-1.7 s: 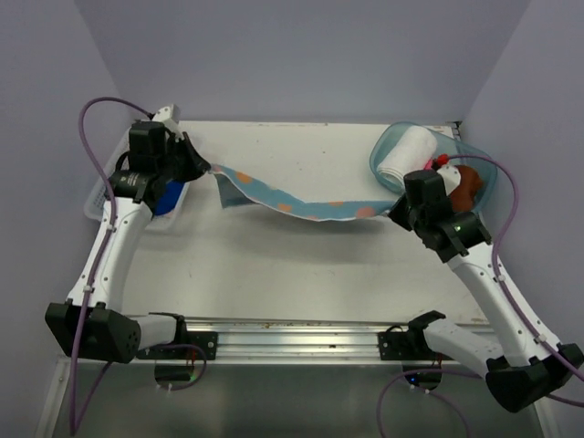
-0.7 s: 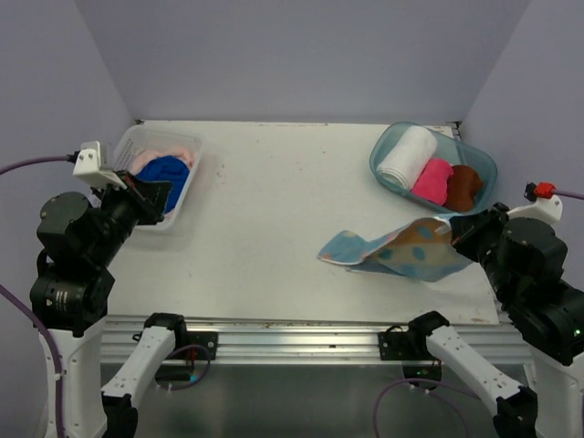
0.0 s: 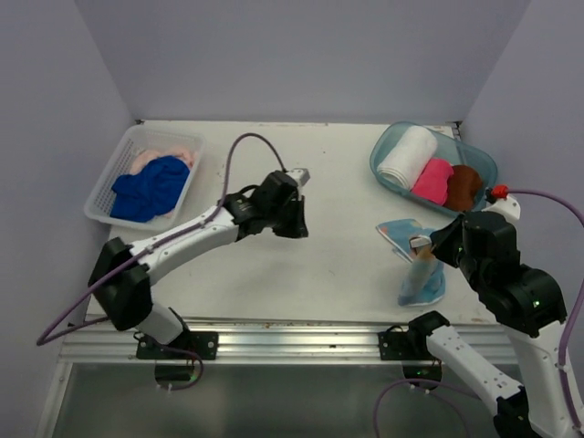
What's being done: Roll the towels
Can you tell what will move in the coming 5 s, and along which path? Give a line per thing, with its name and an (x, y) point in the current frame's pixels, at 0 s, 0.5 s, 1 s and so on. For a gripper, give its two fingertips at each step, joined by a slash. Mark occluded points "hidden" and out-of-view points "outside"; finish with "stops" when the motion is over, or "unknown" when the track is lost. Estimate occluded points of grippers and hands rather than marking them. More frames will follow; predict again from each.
blue polka-dot towel: (416, 260) (418, 265) (419, 267) (420, 268) (409, 266) (371, 262) (339, 262) (340, 262) (339, 258) (329, 239) (318, 221)
robot's left gripper: (306, 233)/(307, 233) (366, 224)/(383, 230) (371, 225)/(389, 233) (380, 228)/(391, 234) (381, 232)/(381, 232) (281, 224)/(281, 224) (248, 249)/(269, 249) (254, 252)/(268, 252) (269, 247)/(269, 247) (249, 213)/(249, 213) (219, 186)/(219, 186)
robot's right gripper: (434, 233)/(434, 233) (432, 235)/(432, 235) (428, 238)/(428, 238) (426, 239)/(426, 239) (426, 239)/(426, 239) (400, 249)/(400, 249) (387, 257)/(387, 257) (387, 256)/(387, 256) (388, 256)/(388, 256) (390, 256)/(390, 256) (407, 220)/(407, 220)

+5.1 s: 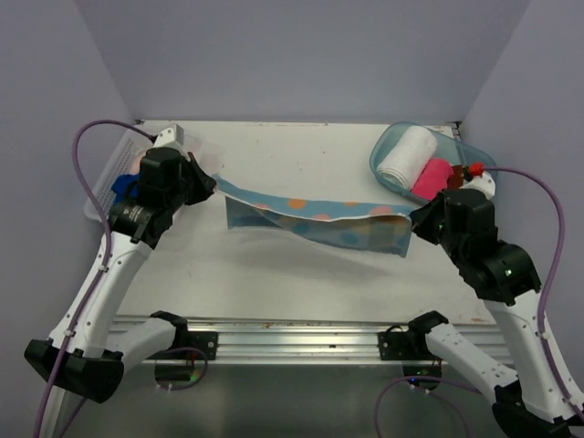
blue polka-dot towel: (317, 219) (315, 230) (315, 247) (313, 245) (311, 241) (311, 246) (311, 249) stops
robot's left gripper: (213, 181)/(213, 181) (190, 200)/(190, 200) (200, 216)/(200, 216) (224, 209)/(224, 209) (221, 209)/(221, 209) (221, 239)/(221, 239) (221, 251)/(221, 251) (222, 251)/(222, 251) (222, 258)/(223, 258) (222, 230)/(231, 226) (234, 251)/(240, 248)
robot's right gripper: (414, 213)/(414, 213) (440, 227)/(440, 227) (421, 236)/(421, 236) (400, 215)/(400, 215) (397, 223)/(397, 223) (400, 244)/(400, 244) (398, 258)/(398, 258) (400, 259)/(400, 259) (401, 259)/(401, 259) (403, 246)/(406, 247) (392, 258)/(394, 258)

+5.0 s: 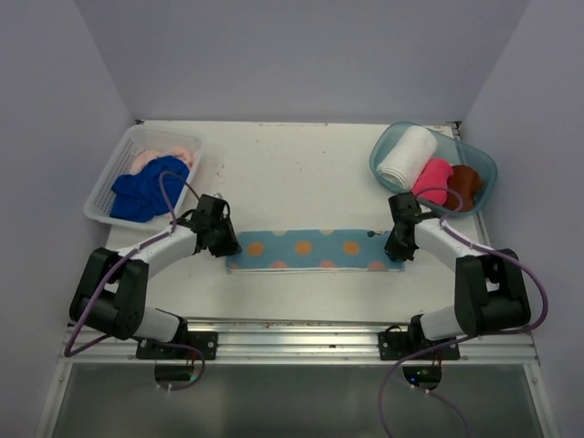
blue polka-dot towel: (315, 250) (310, 254) (311, 255) (306, 252) (289, 246) (289, 242) (299, 244) (309, 247) (315, 251) stops
robot's left gripper: (234, 251)/(239, 249) (222, 251)/(233, 247) (220, 254)/(232, 250) (230, 249)/(230, 249) (206, 231)/(206, 231) (216, 211)/(216, 211) (243, 215)/(243, 215) (275, 220)/(275, 220) (314, 238)/(314, 238) (339, 249)/(339, 249) (342, 236)/(342, 236)
robot's right gripper: (392, 258)/(394, 258) (388, 268)/(389, 268) (392, 261)/(394, 262) (394, 258)/(396, 259) (396, 259)/(399, 260) (382, 262)/(382, 262) (372, 252)/(372, 252) (364, 248)/(364, 248) (373, 258)/(373, 258) (364, 256)/(364, 256) (363, 255)/(363, 255)

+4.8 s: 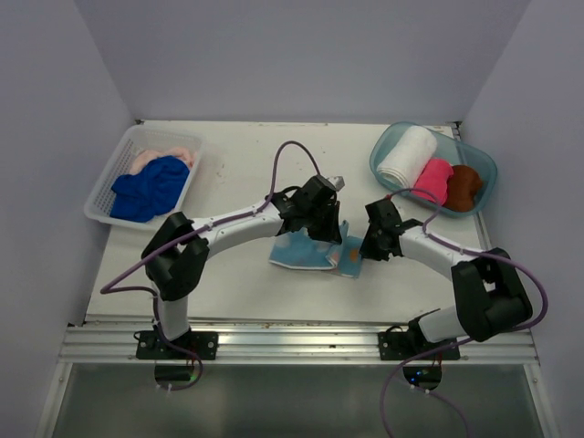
blue polka-dot towel: (316, 250) (318, 251) (320, 251) (324, 252) (325, 251) (323, 251) (320, 253) (317, 257) (312, 262) (308, 262) (300, 258)
robot's left gripper: (341, 240)/(341, 240) (348, 232)/(348, 232) (352, 244)/(352, 244) (350, 246)/(358, 247) (311, 234)/(315, 234) (297, 254)/(299, 254) (293, 238)/(296, 238) (282, 249)/(285, 249) (284, 271)/(289, 272) (275, 276)/(279, 277) (274, 284)/(277, 284)
robot's right gripper: (363, 255)/(363, 255) (363, 255)/(363, 255) (364, 257)/(364, 257) (371, 258)/(371, 258) (369, 243)/(369, 243) (366, 260)/(366, 260) (354, 254)/(354, 254) (346, 263)/(346, 263) (335, 221)/(335, 221) (357, 254)/(357, 254) (330, 237)/(330, 237)

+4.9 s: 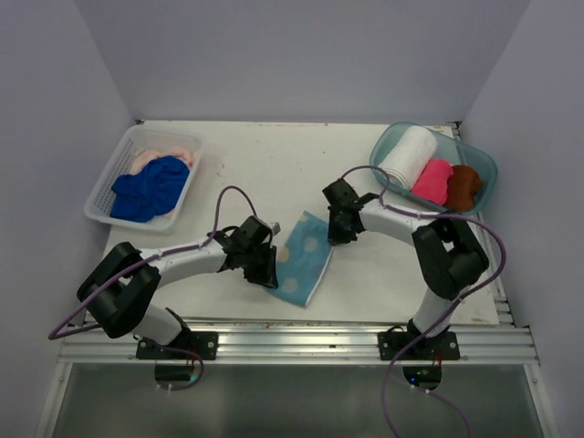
blue polka-dot towel: (300, 259) (298, 253) (296, 248) stops
robot's left gripper: (273, 284)/(277, 285) (280, 264)/(284, 264) (275, 281)/(277, 281) (274, 279)/(277, 279) (271, 286)/(273, 286) (266, 280)/(274, 280) (266, 285)/(274, 286) (270, 284)/(275, 284) (267, 283)/(275, 284) (270, 285)/(270, 285) (271, 279)/(271, 279)
robot's right gripper: (334, 242)/(334, 242) (331, 227)/(331, 227) (312, 278)/(312, 278) (309, 279)/(309, 279) (305, 288)/(305, 288) (314, 283)/(316, 283) (311, 291)/(318, 290) (311, 292)/(316, 291) (313, 291)/(313, 291) (314, 291)/(314, 291) (315, 285)/(315, 285)

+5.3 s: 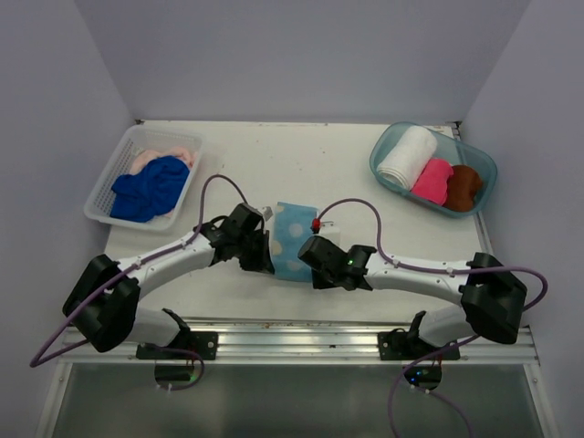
blue polka-dot towel: (295, 243) (296, 235) (296, 229) (294, 238) (293, 240) (293, 238) (293, 237) (292, 236) (291, 236) (290, 236) (287, 248)
robot's left gripper: (273, 270)/(273, 270) (275, 260)/(275, 260) (278, 248)/(278, 248) (271, 269)/(271, 269) (274, 259)/(274, 259) (275, 250)/(275, 250) (274, 249)/(274, 249) (273, 249)/(273, 249) (266, 244)/(272, 244) (272, 231)/(276, 231) (269, 245)/(271, 245)
robot's right gripper: (317, 279)/(317, 279) (318, 262)/(318, 262) (321, 251)/(321, 251) (318, 274)/(318, 274) (313, 263)/(313, 263) (316, 256)/(316, 256) (316, 252)/(316, 252) (313, 238)/(315, 238) (307, 247)/(307, 247) (307, 246)/(307, 246) (304, 234)/(305, 234)

